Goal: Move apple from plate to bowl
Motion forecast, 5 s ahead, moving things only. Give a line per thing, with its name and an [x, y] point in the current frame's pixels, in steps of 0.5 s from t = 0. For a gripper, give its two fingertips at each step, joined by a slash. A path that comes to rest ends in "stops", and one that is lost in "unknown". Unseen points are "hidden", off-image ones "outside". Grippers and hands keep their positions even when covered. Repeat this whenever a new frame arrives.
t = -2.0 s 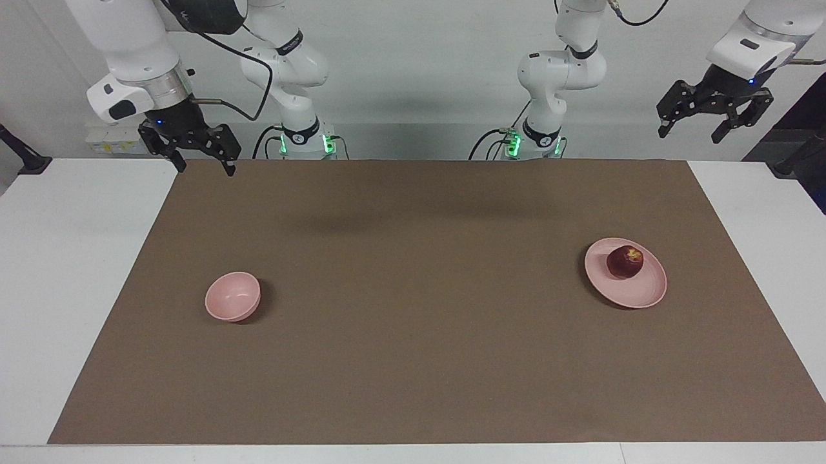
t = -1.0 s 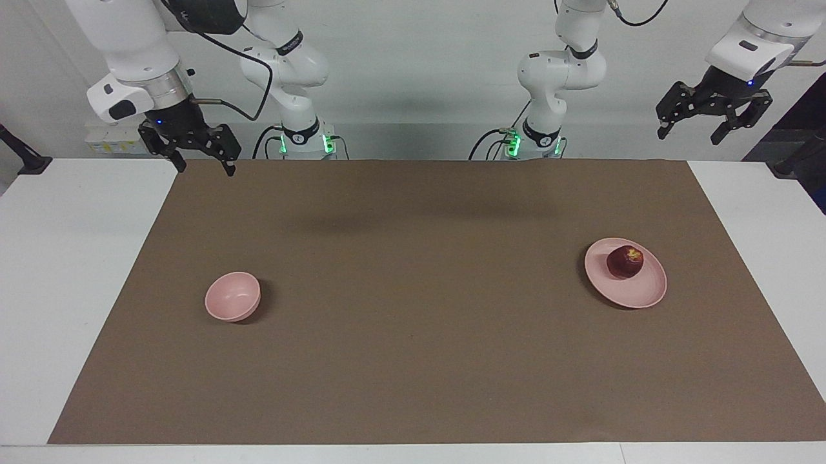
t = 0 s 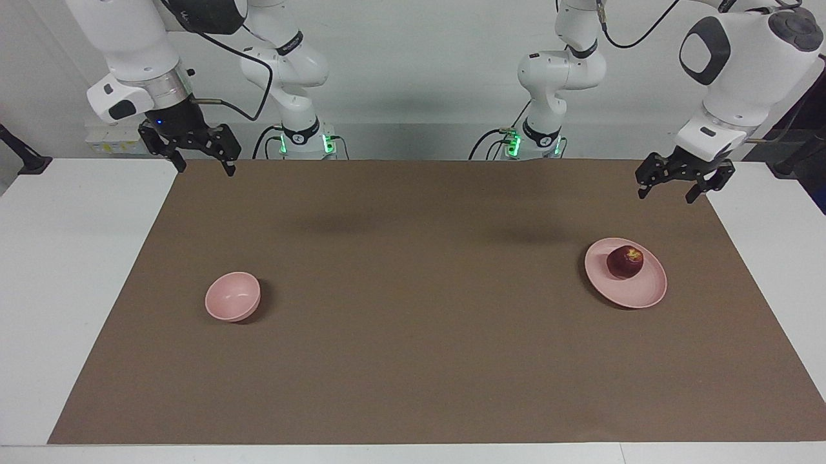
red apple: [625, 262] [625, 262] [625, 262] [625, 262] [626, 262] [626, 263] [619, 264] [601, 255] [531, 249] [492, 244] [463, 231]
robot's left gripper: [644, 193]/[689, 197] [631, 215]/[673, 220] [618, 232]/[657, 236] [616, 256]/[654, 258] [615, 261]/[651, 264] [616, 263]/[644, 266] [606, 261]/[631, 263] [568, 252]/[588, 258] [529, 246]/[543, 254] [488, 240]/[501, 249] [456, 226]/[472, 236]
robot's right gripper: [184, 168]/[230, 172] [184, 168]/[230, 172] [184, 168]/[230, 172] [185, 168]/[231, 172] [197, 169]/[241, 173] [228, 172]/[267, 177] [260, 169]/[290, 181] [313, 169]/[333, 189] [372, 181]/[383, 206] [412, 206]/[416, 234] [434, 227]/[435, 257]

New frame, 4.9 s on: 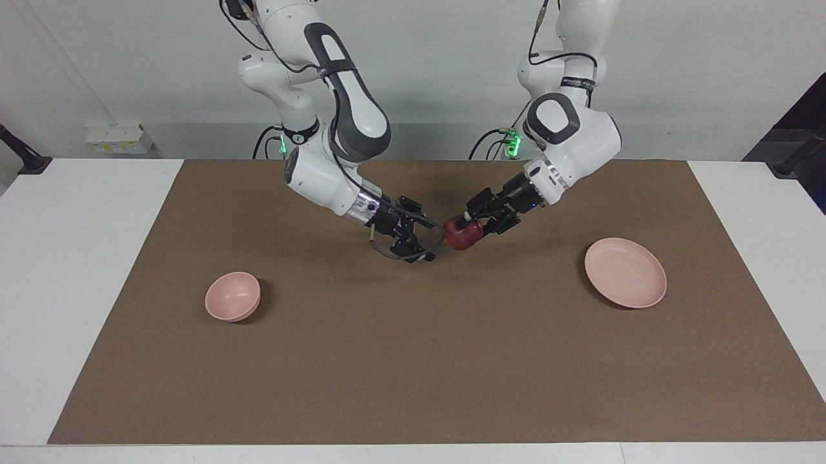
red apple: [463, 232] [460, 229] [456, 227] [453, 226] [444, 229] [426, 236] [393, 249] [330, 270] [259, 290] [225, 299] [228, 300]
robot's left gripper: [460, 229]/[475, 239] [452, 225]/[468, 235] [450, 224]/[465, 235] [447, 223]/[463, 234] [446, 219]/[466, 233] [460, 226]/[482, 239] [510, 245]/[540, 255] [573, 245]/[610, 253] [625, 206]/[671, 213] [645, 160]/[694, 167] [648, 159]/[696, 166]
robot's right gripper: [431, 226]/[431, 255] [437, 227]/[437, 257] [449, 218]/[453, 246] [453, 221]/[456, 244] [450, 224]/[452, 246] [409, 241]/[414, 261] [357, 263]/[368, 278] [279, 285]/[300, 294] [216, 297]/[245, 304] stops

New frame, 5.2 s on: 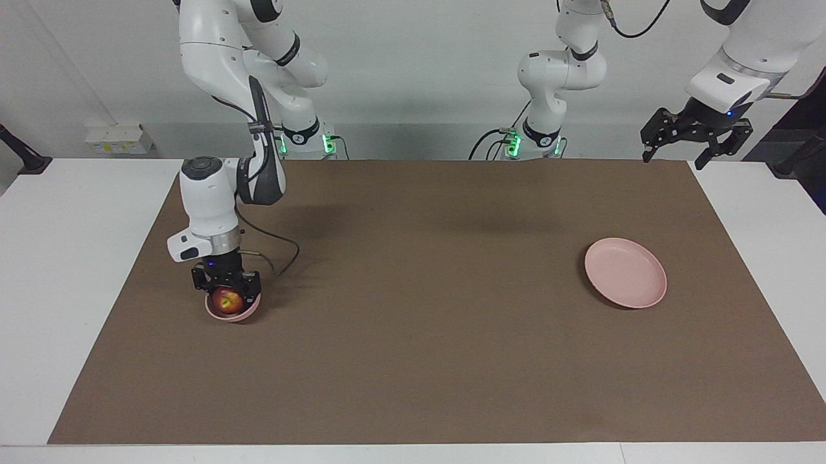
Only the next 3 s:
robot's right gripper: [214, 302]/[247, 307] [201, 280]/[239, 288] [200, 253]/[240, 259] [194, 203]/[237, 210] [186, 177]/[231, 182] [183, 170]/[229, 174] [182, 156]/[228, 160]

